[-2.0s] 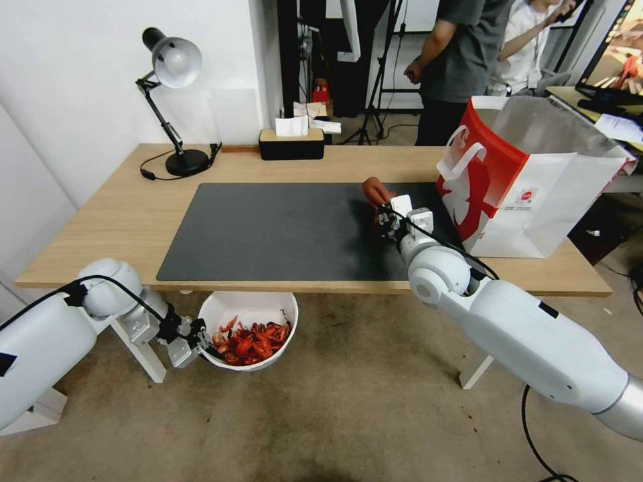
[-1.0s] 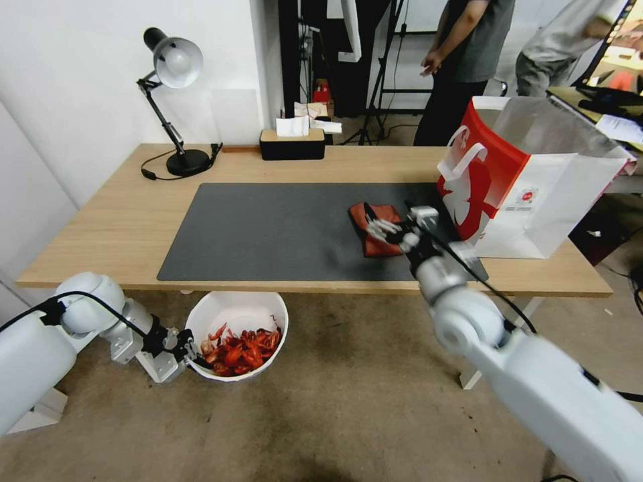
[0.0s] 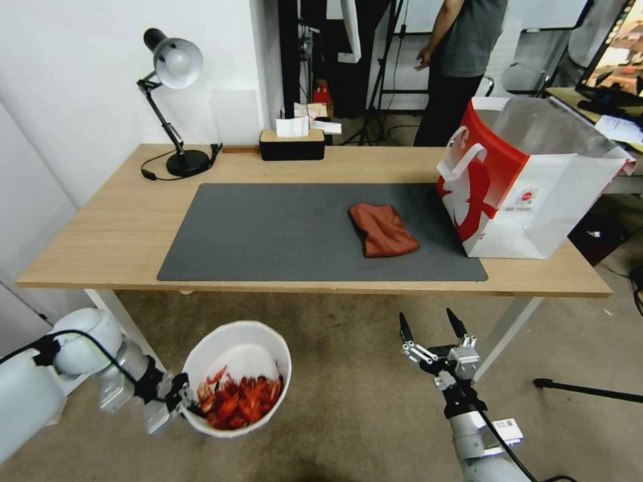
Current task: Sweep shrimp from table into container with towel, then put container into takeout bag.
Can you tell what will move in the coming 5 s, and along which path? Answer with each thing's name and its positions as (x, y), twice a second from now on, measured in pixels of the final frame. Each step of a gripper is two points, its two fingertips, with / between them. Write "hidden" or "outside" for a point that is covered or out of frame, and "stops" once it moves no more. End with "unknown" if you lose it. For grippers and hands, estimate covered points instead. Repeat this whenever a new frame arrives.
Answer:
white container with shrimp: (236, 379) (242, 360) (250, 296) (238, 233) (245, 218) (282, 204) (324, 165) (384, 114) (443, 64) (495, 49) (526, 64)
robot's left gripper: (200, 418)/(200, 418) (198, 408)/(198, 408) (227, 335)/(227, 335) (225, 281)/(225, 281) (239, 268)/(239, 268) (265, 258)/(265, 258) (321, 207)/(320, 207) (386, 148)/(386, 148) (434, 115)/(433, 115) (470, 106)/(470, 106) (500, 129)/(500, 129)
robot's right gripper: (449, 311)/(403, 315) (441, 327)/(397, 330) (438, 327)/(393, 332) (429, 330)/(383, 336) (426, 335)/(379, 343) (427, 338)/(380, 346) (427, 338)/(380, 345) (423, 343)/(376, 350) (421, 347)/(373, 355) (415, 350)/(368, 358) (416, 353)/(368, 362)

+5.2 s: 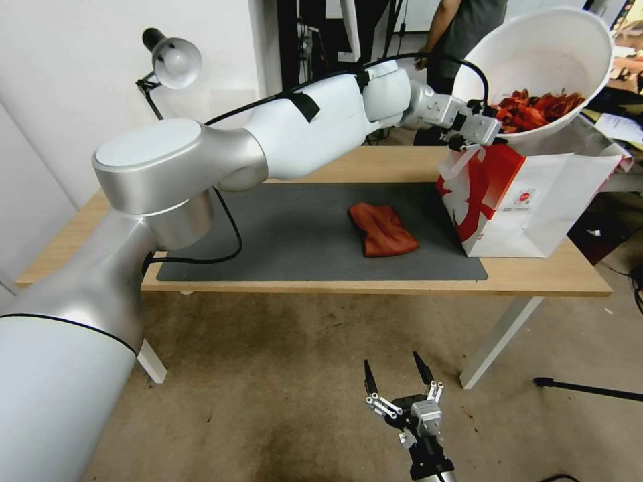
white container with shrimp: (533, 76) (534, 98) (532, 121) (527, 147) (519, 157) hidden hidden hidden hidden hidden hidden
robot's left gripper: (505, 140)/(505, 140) (501, 165)/(501, 165) (503, 163)/(501, 167) (524, 133)/(506, 166) (535, 96)/(506, 153) (432, 72)/(436, 124) (293, 96)/(330, 127) (190, 164)/(239, 180) (119, 261)/(176, 266) (107, 316)/(163, 316) (139, 315)/(189, 315)
robot's right gripper: (415, 355)/(367, 363) (415, 355)/(367, 363) (413, 355)/(366, 363) (412, 356)/(365, 364) (411, 353)/(364, 362) (410, 341)/(366, 349) (412, 339)/(367, 347) (412, 341)/(366, 350) (432, 326)/(383, 330) (449, 306)/(400, 310) (452, 299)/(403, 302)

